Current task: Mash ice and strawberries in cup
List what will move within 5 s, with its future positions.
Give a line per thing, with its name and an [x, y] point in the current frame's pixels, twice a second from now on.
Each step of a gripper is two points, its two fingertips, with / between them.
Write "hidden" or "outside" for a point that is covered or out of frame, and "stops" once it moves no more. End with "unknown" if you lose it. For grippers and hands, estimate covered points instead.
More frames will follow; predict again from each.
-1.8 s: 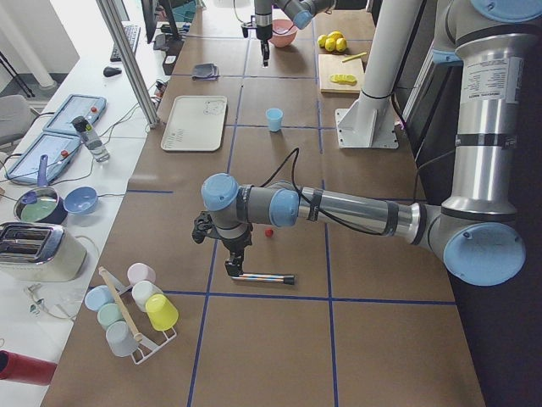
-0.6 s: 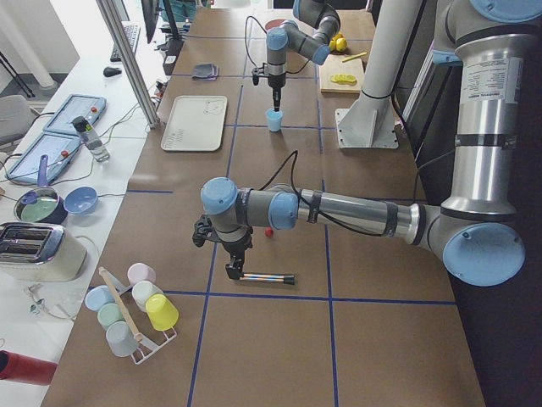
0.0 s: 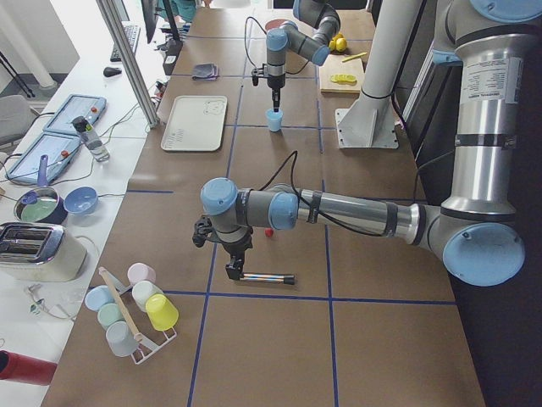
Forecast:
robot's left gripper: [241, 275]/[249, 249] [241, 275]/[249, 248] [240, 274]/[248, 247] [243, 254]/[248, 229] [253, 229]/[253, 207] [266, 234]/[264, 214] [269, 244]/[267, 224] [270, 243]/[269, 225] [271, 241]/[270, 225] [271, 240]/[271, 229] [270, 236]/[270, 229]
robot's right gripper: [276, 112]/[276, 109] [277, 113]/[276, 107] [275, 109]/[275, 98] [265, 78]/[264, 67] [260, 42]/[257, 32] [258, 23]/[254, 15] [257, 19]/[253, 11] stops

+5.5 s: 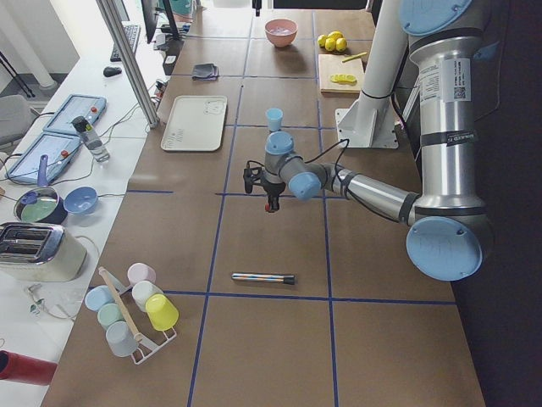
red strawberry: [268, 208] [272, 160] [275, 123] [275, 110] hidden hidden hidden hidden hidden hidden hidden
robot's left gripper: [271, 210]/[270, 203] [266, 152]/[266, 147] [276, 120]/[275, 115] [276, 110]/[276, 105] [277, 109]/[276, 104] [276, 110]/[275, 106] [274, 114]/[273, 106] [270, 119]/[269, 105] [257, 145]/[260, 131] [250, 189]/[257, 172] [249, 233]/[257, 212]
robot's right gripper: [258, 17]/[255, 9] [260, 10]/[257, 4] [260, 5]/outside [259, 4]/outside [259, 4]/outside [259, 4]/outside [259, 4]/outside [259, 4]/outside [260, 7]/[258, 1] [258, 6]/[256, 0] [264, 7]/[262, 1]

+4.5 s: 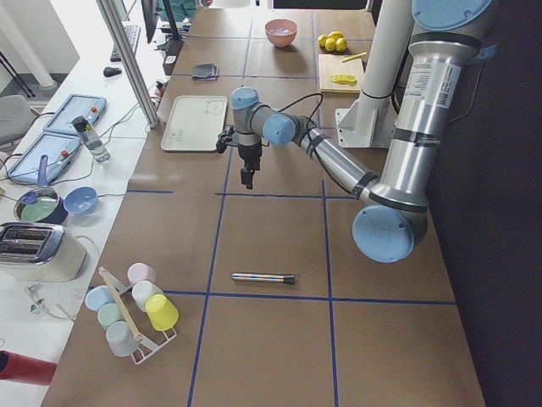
robot's left gripper: [250, 192]/[257, 174] [249, 235]/[257, 213] [256, 265]/[263, 241] [256, 286]/[258, 261] [248, 283]/[249, 259] [247, 287]/[249, 263] [246, 289]/[248, 265] [246, 288]/[248, 267] [246, 287]/[248, 269] stops

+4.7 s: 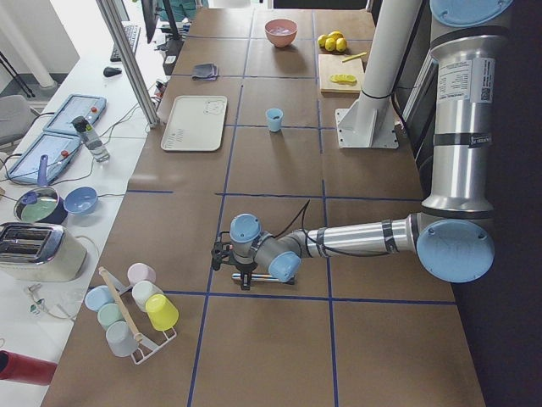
steel muddler with black tip: [263, 277] [263, 274] [263, 271] [250, 243] [234, 207] [218, 171] [224, 143] [243, 120] [263, 97] [265, 90] [264, 87]
robot's left gripper: [247, 286]/[248, 270] [248, 283]/[249, 273] [248, 278]/[249, 271] [235, 243]/[236, 236] [209, 199]/[212, 192] [195, 161]/[199, 154] [215, 125]/[219, 119] [244, 86]/[248, 80] [255, 85]/[259, 80] [258, 83]/[261, 78] [257, 79]/[260, 75]

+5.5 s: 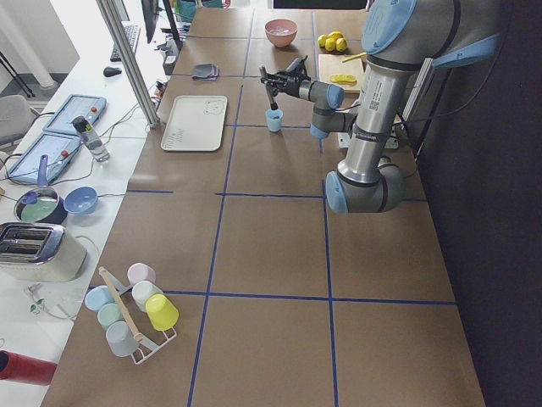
steel muddler with black tip: [268, 88] [267, 91] [266, 93] [266, 96] [265, 98] [265, 99] [264, 100] [264, 100] [262, 88] [256, 78] [241, 92]
robot's left gripper: [261, 80]/[265, 75] [260, 83]/[263, 79] [259, 85]/[262, 81] [258, 87]/[262, 83] [257, 90]/[261, 87] [257, 92]/[260, 88] [258, 93]/[261, 89] [258, 92]/[261, 89] [257, 81]/[260, 77] [249, 67]/[253, 63] [225, 81]/[228, 76]

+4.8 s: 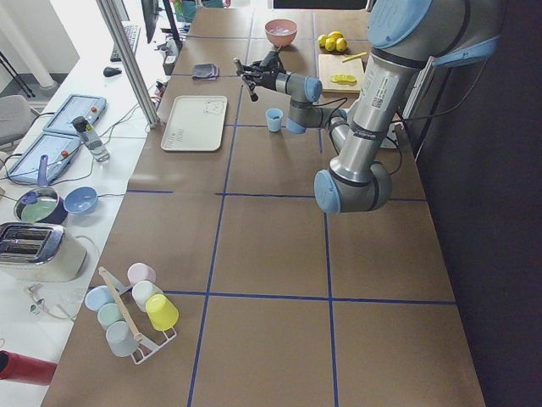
steel muddler with black tip: [246, 80] [234, 112] [222, 143] [232, 182] [248, 223] [264, 263] [265, 274] [264, 281] stops
robot's left gripper: [236, 73]/[240, 68] [211, 103]/[215, 97] [206, 144]/[207, 137] [220, 185]/[219, 178] [245, 232]/[244, 225] [251, 270]/[252, 263] [252, 279]/[253, 272] [249, 286]/[250, 278] stops

